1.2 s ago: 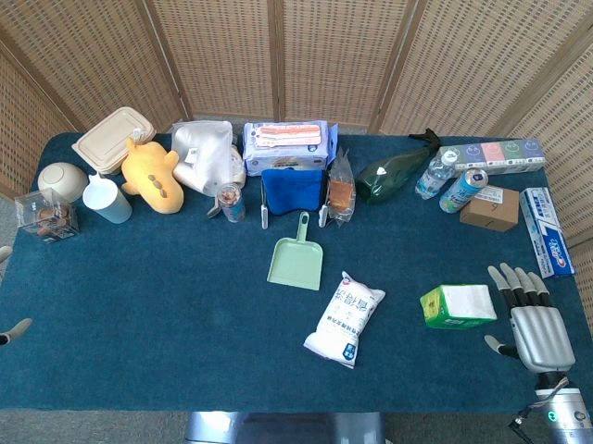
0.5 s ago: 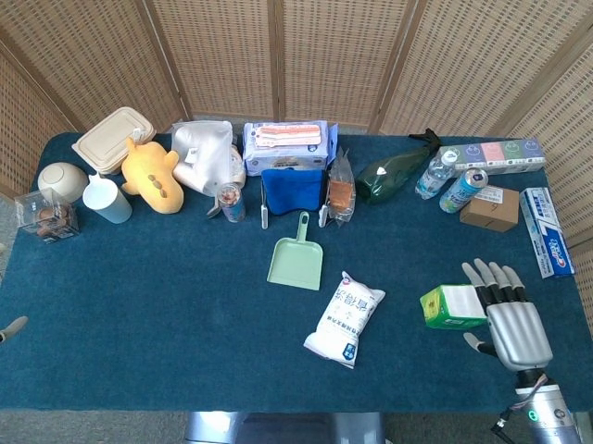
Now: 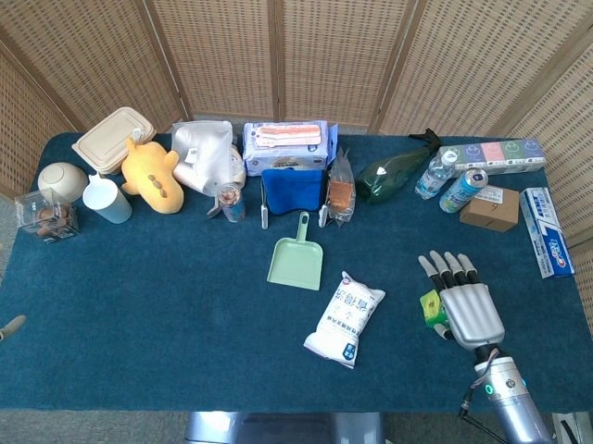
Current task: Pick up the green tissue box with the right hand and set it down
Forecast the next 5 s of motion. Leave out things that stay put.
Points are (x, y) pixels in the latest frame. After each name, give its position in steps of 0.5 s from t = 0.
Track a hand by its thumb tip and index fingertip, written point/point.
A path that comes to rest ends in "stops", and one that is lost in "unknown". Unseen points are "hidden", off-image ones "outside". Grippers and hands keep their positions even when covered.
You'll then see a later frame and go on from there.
green tissue pack: (458, 306) (458, 306) (452, 309) (434, 300) (415, 290) (414, 289) (422, 289) (433, 285) (437, 282) stops
left robot hand: (24, 317)/(1, 246) (25, 317)/(1, 246) (26, 318)/(4, 247) (29, 319)/(8, 248) (33, 320)/(14, 249) (36, 321)/(18, 250) stops
right robot hand: (435, 325)/(420, 257) (440, 324)/(422, 263) (435, 317)/(423, 280) (422, 307)/(412, 286) (412, 299)/(401, 282) (417, 296)/(407, 276) (431, 302)/(422, 264) (437, 312)/(427, 264) (438, 314)/(425, 263) (430, 312)/(407, 264) (425, 305)/(394, 262)

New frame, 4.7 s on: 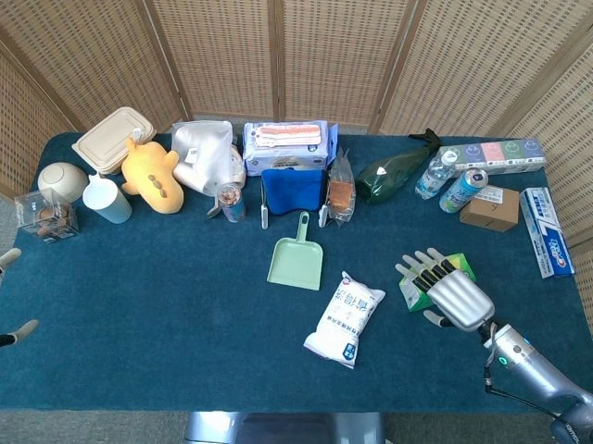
green tissue pack: (437, 282) (438, 280) (429, 286) (405, 288) (403, 288) (416, 289) (432, 293) (437, 301) (445, 302) (450, 304) (450, 306)
left robot hand: (37, 321)/(20, 251) (36, 321)/(19, 251) (37, 322)/(20, 251) (41, 323)/(24, 253) (42, 324)/(26, 253) (44, 324)/(29, 254) stops
right robot hand: (424, 312)/(396, 265) (426, 300)/(393, 259) (418, 297)/(403, 284) (409, 296)/(395, 281) (416, 289)/(404, 271) (431, 288)/(420, 270) (448, 292)/(438, 276) (453, 303)/(444, 286) (458, 308)/(455, 271) (458, 320)/(466, 261) (463, 321)/(479, 256)

